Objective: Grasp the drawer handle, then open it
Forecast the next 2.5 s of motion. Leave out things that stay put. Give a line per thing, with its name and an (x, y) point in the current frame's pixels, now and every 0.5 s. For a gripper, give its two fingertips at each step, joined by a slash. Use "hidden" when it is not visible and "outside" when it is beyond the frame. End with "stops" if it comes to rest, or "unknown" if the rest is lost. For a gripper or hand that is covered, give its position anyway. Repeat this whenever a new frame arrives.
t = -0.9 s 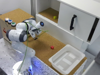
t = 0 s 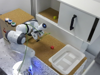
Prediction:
wooden drawer with black handle: (29, 31) (30, 32) (30, 33) stops
gripper: (37, 33)/(36, 32) (38, 34)/(37, 32) (38, 35)/(37, 33) (41, 36)/(37, 32) (41, 31)/(37, 29) (40, 27)/(35, 26)

